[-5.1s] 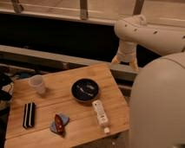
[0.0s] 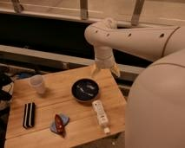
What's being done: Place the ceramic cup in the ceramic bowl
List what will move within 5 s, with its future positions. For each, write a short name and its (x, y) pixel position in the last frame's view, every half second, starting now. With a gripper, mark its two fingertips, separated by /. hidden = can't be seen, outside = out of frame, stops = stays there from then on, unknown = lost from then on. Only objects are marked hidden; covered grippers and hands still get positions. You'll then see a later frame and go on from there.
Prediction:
robot's right gripper: (95, 78)/(118, 76) (86, 72)/(109, 70) (72, 65)/(94, 66) (68, 70)/(90, 68) (61, 73)/(83, 70) (59, 74)/(80, 73) (52, 74)/(72, 73) (53, 75)/(74, 74) (47, 75)/(68, 74) (46, 76)/(67, 74) (44, 76)/(65, 74)

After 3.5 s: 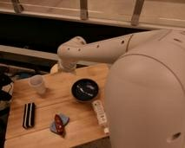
robot's right gripper: (53, 75)/(74, 74) (47, 75)/(68, 74) (46, 76)/(67, 74) (44, 76)/(65, 74) (40, 76)/(59, 74) (39, 78)/(59, 76) (39, 79)/(58, 77) (38, 81)/(57, 78) (36, 84)/(55, 81) (35, 82)/(52, 80) (42, 84)/(50, 83)

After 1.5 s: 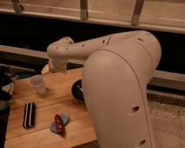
robot's right gripper: (44, 76)/(65, 74) (40, 76)/(59, 74) (39, 78)/(59, 76) (39, 79)/(58, 77) (38, 81)/(57, 78) (36, 84)/(55, 81) (35, 82)/(52, 80) (42, 84)/(50, 83) (44, 82)/(45, 82) (44, 80)/(46, 80) (45, 78)/(46, 78)

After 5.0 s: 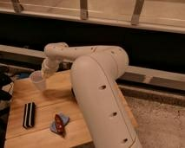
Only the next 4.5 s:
translucent white cup: (38, 81) (42, 81) (45, 81) (49, 81) (52, 81) (55, 81) (59, 81) (62, 81) (66, 82) (69, 82)
robot's right gripper: (45, 78)/(46, 78) (45, 76)/(47, 76) (45, 75)/(46, 75) (47, 77)/(49, 77) (55, 78)/(56, 78) (61, 82)/(62, 82) (63, 84)/(65, 84) (65, 81)/(67, 81) (71, 77)/(72, 77) (77, 80)/(78, 80)

